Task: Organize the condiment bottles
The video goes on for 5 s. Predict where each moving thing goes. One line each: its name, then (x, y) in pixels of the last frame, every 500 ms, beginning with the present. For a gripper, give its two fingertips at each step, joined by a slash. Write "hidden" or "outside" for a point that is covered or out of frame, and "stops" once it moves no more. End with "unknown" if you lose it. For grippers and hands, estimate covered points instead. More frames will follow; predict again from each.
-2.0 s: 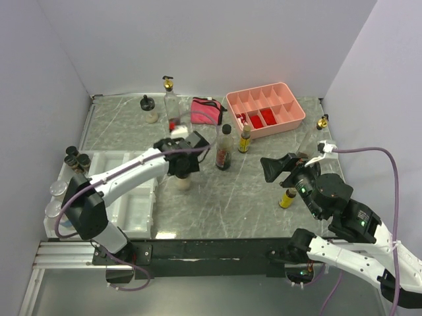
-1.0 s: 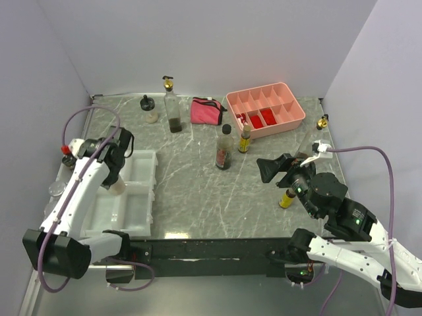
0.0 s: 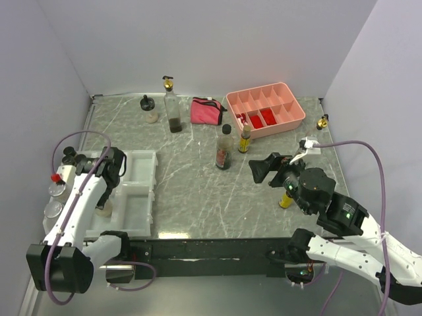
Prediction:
robot's left gripper: (93, 206)/(97, 190) (95, 212)/(97, 196) (94, 218)/(97, 193) (85, 198)/(89, 171) (97, 127)/(117, 110) (127, 112)/(145, 105) (135, 108)/(151, 104) (137, 104)/(153, 101) (140, 102)/(155, 99) (142, 102)/(159, 99) (143, 103)/(153, 101)
robot's right gripper: (250, 161)/(272, 160) (245, 160)/(268, 159) (246, 160)/(270, 158) (248, 161)/(271, 159) (242, 167)/(264, 164) (249, 164)/(271, 161) (251, 163)/(273, 160) (250, 162)/(274, 160) (252, 161)/(275, 159) stops

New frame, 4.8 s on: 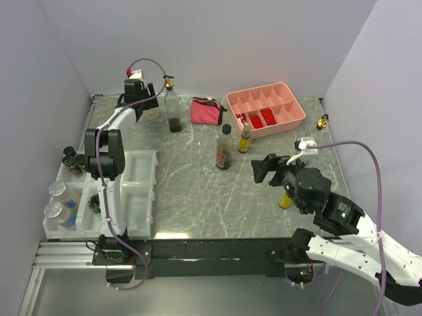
black-lidded shaker jar: (150, 109) (141, 117) (122, 129) (104, 151) (102, 177) (103, 182) (102, 183) (100, 185) stops
robot's left gripper: (143, 103)/(157, 101) (132, 112)/(145, 108) (110, 127)/(120, 117) (90, 152)/(97, 138) (89, 181)/(93, 166) (89, 183)/(92, 167) (87, 183)/(92, 167) (86, 188)/(91, 172) stops
robot's right gripper: (253, 160)/(277, 159) (254, 160)/(278, 159) (255, 162)/(278, 159) (255, 167)/(277, 164) (255, 170)/(277, 167) stops

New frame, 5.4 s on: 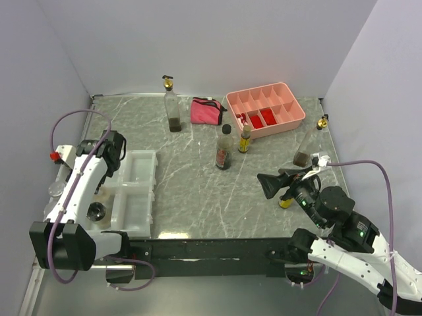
black-lidded shaker jar: (100, 189) (103, 196) (104, 199) (104, 199) (104, 199) hidden hidden hidden hidden (104, 199) (104, 199)
glass bottle with gold spout: (172, 108) (172, 108) (172, 108) (172, 108) (172, 108) (172, 108) (172, 108) (169, 111) (163, 112) (145, 111) hidden
robot's left gripper: (86, 190)/(91, 175) (92, 194)/(98, 180) (93, 197)/(100, 178) (91, 154)/(105, 133) (133, 110)/(152, 101) (163, 97)/(184, 94) (163, 99)/(182, 97) (167, 97)/(179, 95) (156, 102)/(169, 99) (129, 98)/(142, 92) (84, 117)/(97, 108)

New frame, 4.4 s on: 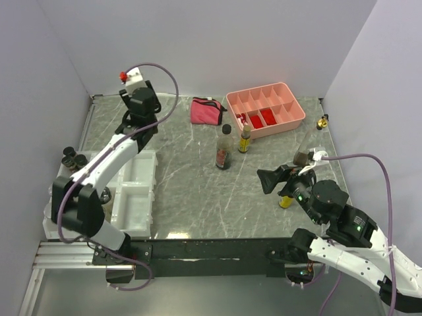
glass bottle with gold spout: (145, 111) hidden hidden hidden hidden hidden hidden hidden (101, 148) stops
robot's left gripper: (134, 98)/(148, 93) (87, 113)/(99, 104) (83, 133)/(95, 124) (86, 137)/(97, 128) (91, 140)/(103, 132) (91, 138)/(103, 130) (83, 126)/(104, 111) (80, 121)/(102, 106) (87, 101)/(113, 90) (163, 114)/(185, 120) (157, 131)/(180, 138)
robot's right gripper: (258, 170)/(280, 166) (261, 171)/(282, 167) (265, 174)/(285, 170) (266, 175)/(286, 172) (267, 176)/(287, 172) (268, 176)/(288, 173) (267, 177)/(287, 173) (251, 177)/(272, 174) (244, 167)/(268, 166) (281, 134)/(305, 144) (305, 125)/(326, 138)

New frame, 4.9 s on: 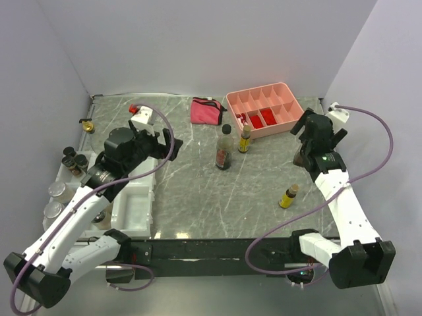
glass bottle with gold spout: (310, 143) (310, 143) (311, 144) (313, 139) (294, 120) (253, 112) (221, 128) (201, 156) (186, 176) (188, 181) (190, 182)
robot's left gripper: (159, 133)/(181, 141) (148, 126)/(172, 131) (141, 127)/(167, 130) (137, 126)/(163, 129) (132, 127)/(158, 128) (126, 126)/(154, 127) (115, 128)/(142, 126) (107, 129)/(135, 125) (108, 129)/(135, 125) (108, 129)/(136, 125) (125, 127)/(151, 131)
robot's right gripper: (304, 125)/(325, 139) (309, 121)/(328, 131) (316, 124)/(325, 128) (318, 123)/(328, 127) (308, 92)/(319, 94) (255, 75)/(268, 73) (206, 94)/(217, 90) (181, 146)/(188, 140) (175, 160)/(181, 152) (174, 172)/(178, 163) (174, 180)/(185, 157)

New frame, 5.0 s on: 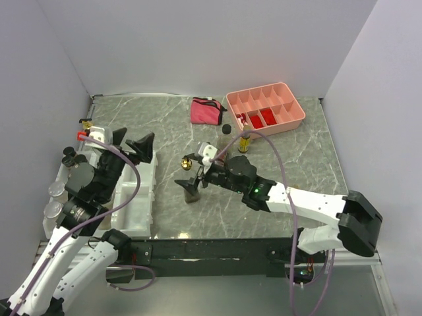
glass bottle with gold spout: (190, 182) (190, 182) (190, 182) (190, 182) (189, 181) (183, 176) hidden hidden hidden hidden hidden
robot's left gripper: (127, 128)/(153, 132) (161, 145)/(179, 160) (173, 163)/(186, 183) (183, 161)/(192, 181) (187, 164)/(197, 185) (179, 163)/(189, 174) (142, 129)/(159, 133) (95, 145)/(113, 140) (80, 152)/(97, 144) (86, 156)/(102, 149) (89, 158)/(104, 151)
robot's right gripper: (175, 180)/(186, 156) (207, 186)/(220, 160) (235, 191)/(247, 164) stops

